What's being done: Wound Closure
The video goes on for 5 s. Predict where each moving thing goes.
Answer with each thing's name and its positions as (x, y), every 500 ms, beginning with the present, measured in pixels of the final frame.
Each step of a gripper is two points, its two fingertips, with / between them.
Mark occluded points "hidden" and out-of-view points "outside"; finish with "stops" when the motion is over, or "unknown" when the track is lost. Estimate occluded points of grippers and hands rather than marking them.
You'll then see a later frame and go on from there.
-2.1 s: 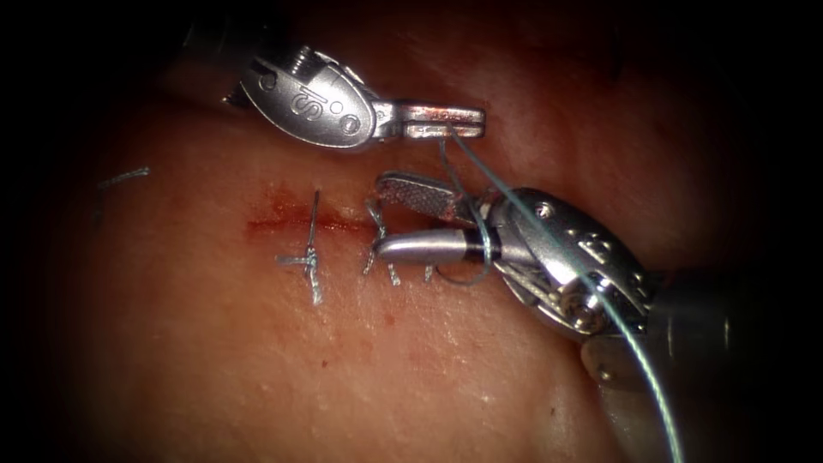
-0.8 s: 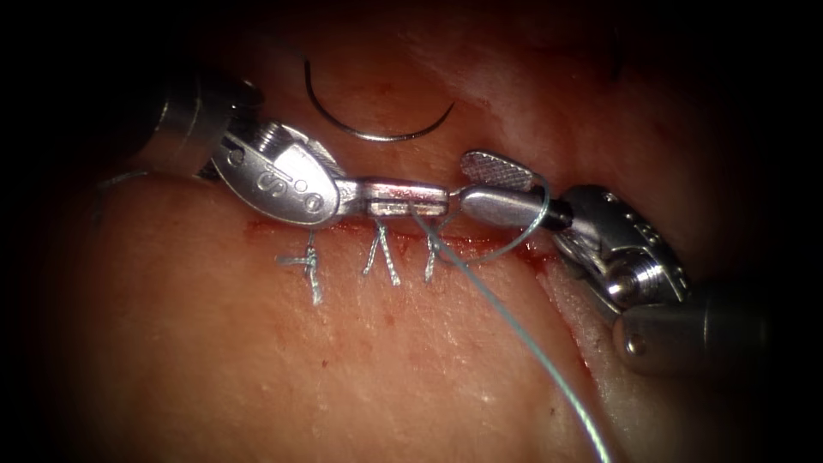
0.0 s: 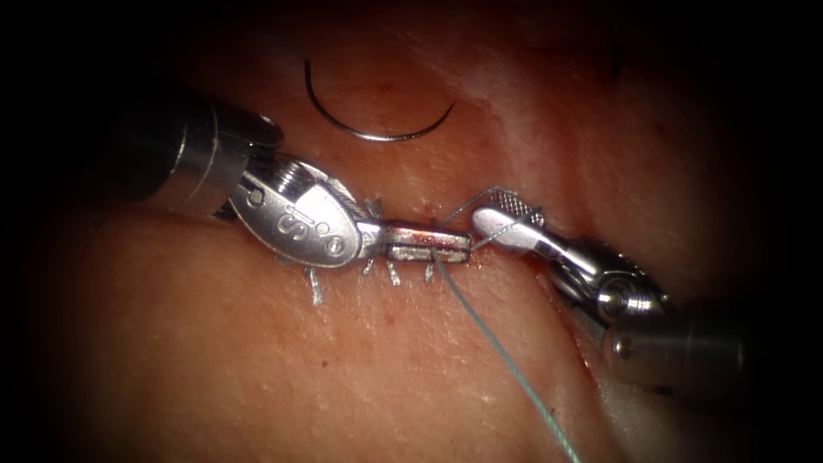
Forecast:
long blue suture thread: (485, 327) (491, 327) (492, 332) (492, 337) (498, 331) (527, 285) (600, 184) (658, 156) (678, 158) (677, 165) (678, 167)
frayed suture tail piece: (469, 203) (469, 203) (457, 197) (445, 191) (438, 190) (457, 209) (443, 233) (428, 266) (422, 287) (420, 297) (419, 301)
left gripper: (471, 242)/(468, 257) (481, 247)/(478, 262) (478, 249)/(475, 264) (474, 252)/(472, 265) (463, 237)/(461, 250) (419, 153)/(416, 166) (453, 59)/(452, 70) outside outside (489, 0)/(487, 6) outside
right gripper: (486, 197)/(473, 217) (486, 193)/(475, 208) (463, 194)/(453, 206) (440, 195)/(432, 204) (424, 200)/(418, 207) (437, 222)/(432, 231) (428, 247)/(422, 257) (415, 278)/(408, 287) (409, 297)/(402, 306) (408, 307)/(401, 317) (407, 311)/(400, 322)

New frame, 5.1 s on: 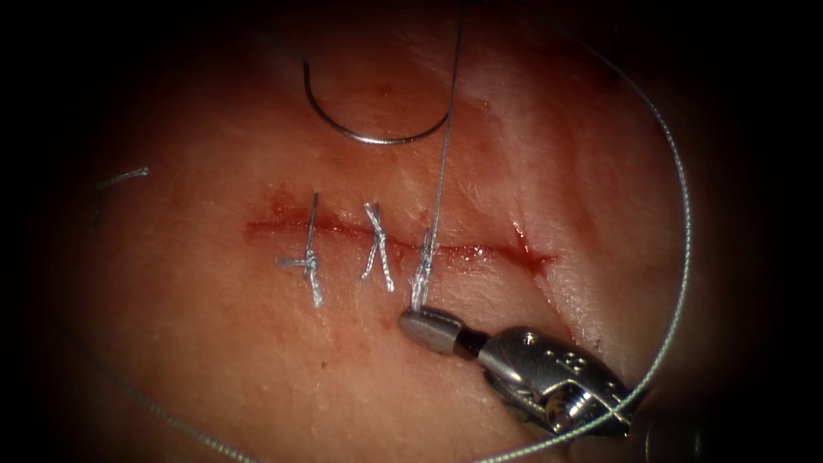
long blue suture thread: (679, 167) (701, 171) (633, 144) (470, 108) (476, 104) (472, 101) (534, 118) (613, 140) (629, 147) (592, 168) (583, 174)
frayed suture tail piece: (419, 301) (430, 317) (451, 334) (451, 334) (451, 334) (453, 334) (454, 334) (454, 334) (454, 334) (454, 334) hidden
left gripper: outside outside outside outside outside outside outside outside (487, 45)/(475, 229) (510, 217)/(487, 359) (506, 280)/(490, 364)
right gripper: (406, 311)/(400, 322) (425, 325)/(410, 363) (465, 287)/(433, 360) (457, 192)/(420, 254) (411, 162)/(372, 217) (381, 185)/(369, 204) (473, 176)/(457, 201) (595, 156)/(566, 199) (622, 152)/(591, 198) outside outside

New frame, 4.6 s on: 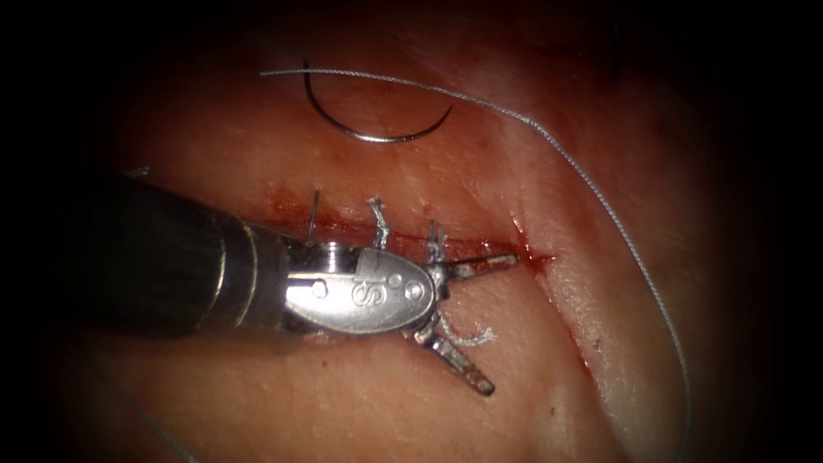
frayed suture tail piece: (454, 334) hidden hidden hidden (427, 211) hidden hidden hidden hidden hidden hidden
left gripper: (516, 260)/(490, 391) (504, 286)/(491, 358) (492, 311)/(491, 324) (479, 216)/(478, 229) (481, 189)/(480, 204) (489, 191)/(488, 207) (485, 190)/(484, 206) (481, 190)/(481, 206) (472, 184)/(472, 200) (429, 146)/(429, 164) (359, 132)/(360, 170)
right gripper: outside outside (655, 122)/(610, 189) (550, 203)/(517, 279) (463, 215)/(426, 292) (413, 202)/(371, 279) (401, 194)/(358, 265) (389, 186)/(345, 253) (386, 188)/(340, 256) (399, 197)/(364, 271) (433, 201)/(403, 280)

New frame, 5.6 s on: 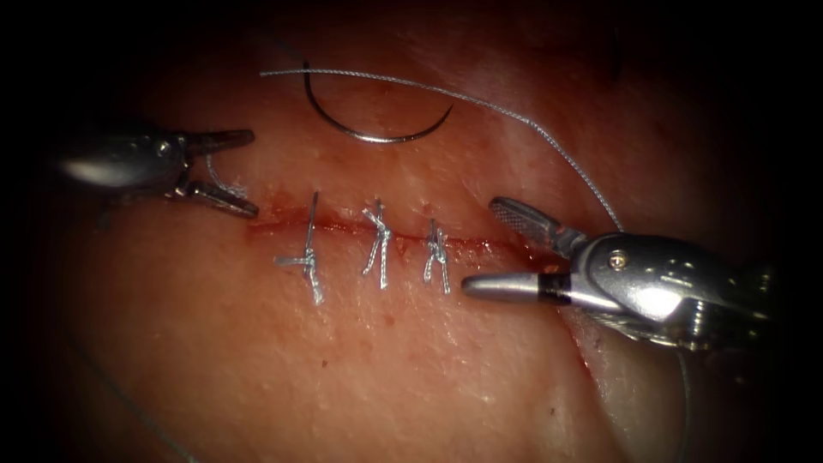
curved suture needle: (366, 123) (366, 123) (366, 123) (366, 123) (366, 123) (366, 123) (365, 126) (373, 129) (366, 194) (381, 229) (399, 237)
long blue suture thread: (583, 174) (583, 174) (583, 174) (583, 174) (583, 174) (583, 174) (507, 136) (478, 116) (435, 138) (416, 150) (408, 153)
frayed suture tail piece: (220, 180) (207, 170) (199, 165) (199, 165) (199, 165) (199, 165) (208, 156) (212, 156) (216, 156) stops
short suture scrap: (117, 181) (117, 181) (117, 181) (117, 181) (117, 181) (117, 181) (172, 164) (185, 159) stops
left gripper: (253, 135)/(256, 211) (249, 79)/(254, 170) (283, 54)/(282, 163) (414, 85)/(423, 135) (419, 104)/(435, 158) (428, 122)/(443, 161) (414, 145)/(420, 161) (427, 154)/(425, 171) (419, 241)/(416, 262) (428, 285)/(420, 307) (440, 297)/(431, 319)
right gripper: (492, 203)/(463, 286) (486, 206)/(456, 287) (493, 198)/(463, 279) (554, 175)/(525, 256) (556, 176)/(526, 260) (550, 181)/(523, 263) (549, 180)/(523, 264) (558, 176)/(530, 260) (568, 153)/(543, 236) (525, 169)/(513, 247) (468, 175)/(464, 237)

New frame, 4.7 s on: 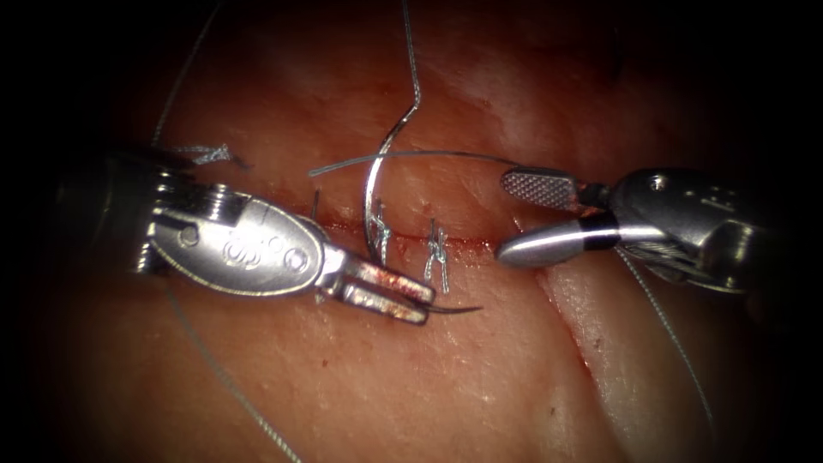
curved suture needle: (390, 238) (405, 237) (411, 243) (416, 246) (453, 246) (511, 239) (525, 210) (521, 149) (522, 128) (520, 140) (514, 148)
long blue suture thread: (411, 153) (405, 153) (399, 157) (399, 153) (346, 161) (277, 163) (301, 170) (306, 180) stops
left gripper: (433, 296)/(424, 318) (444, 297)/(435, 320) (451, 305)/(441, 329) (453, 313)/(441, 337) (457, 302)/(430, 367) (463, 258)/(427, 381) (459, 243)/(454, 349) (470, 283)/(472, 353) (482, 285)/(484, 344) (473, 289)/(475, 344) (466, 292)/(469, 346)
right gripper: (503, 180)/(496, 255) (445, 172)/(442, 225) (395, 168)/(391, 208) (376, 164)/(379, 195) (404, 173)/(406, 191) (476, 162)/(478, 180) (508, 132)/(504, 151) (523, 75)/(513, 96) (528, 55)/(515, 76) (520, 72)/(508, 94) (515, 80)/(502, 102)

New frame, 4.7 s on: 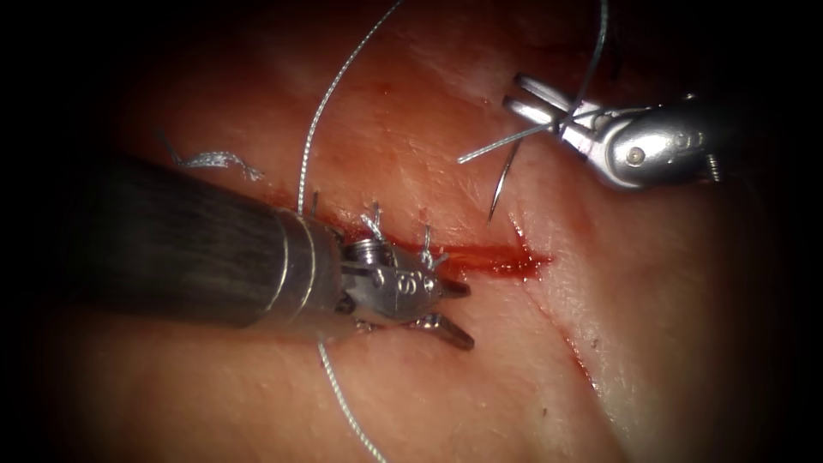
curved suture needle: (519, 144) (511, 151) (505, 156) (503, 165) (523, 185) (546, 188) (524, 186) (500, 186) (506, 191) (505, 196) (495, 212)
long blue suture thread: (302, 180) (300, 180) (298, 180) (296, 177) (294, 169) stops
left gripper: (469, 291)/(472, 345) (465, 293)/(467, 346) (461, 296)/(463, 347) (456, 297)/(457, 346) (451, 297)/(453, 343) (449, 296)/(451, 342) (449, 296)/(450, 342) (449, 296)/(450, 342) (447, 295)/(448, 341) (444, 294)/(444, 340) (440, 292)/(441, 339)
right gripper: (517, 78)/(505, 102) (514, 81)/(501, 102) (509, 83)/(495, 103) (502, 99)/(488, 121) (517, 127)/(503, 151) (535, 129)/(522, 151) (512, 125)/(500, 147) (489, 124)/(476, 146) (494, 130)/(482, 151) (494, 135)/(482, 156) (480, 150)/(469, 171)

